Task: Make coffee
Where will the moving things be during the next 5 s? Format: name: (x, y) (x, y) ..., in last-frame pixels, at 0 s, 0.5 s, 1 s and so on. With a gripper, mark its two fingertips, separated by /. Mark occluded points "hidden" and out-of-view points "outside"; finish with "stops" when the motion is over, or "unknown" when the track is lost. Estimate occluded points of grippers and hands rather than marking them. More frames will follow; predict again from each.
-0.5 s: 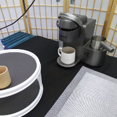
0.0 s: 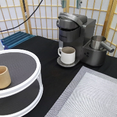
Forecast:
gripper: outside outside (69, 4)/(69, 9) outside outside outside outside outside outside outside outside

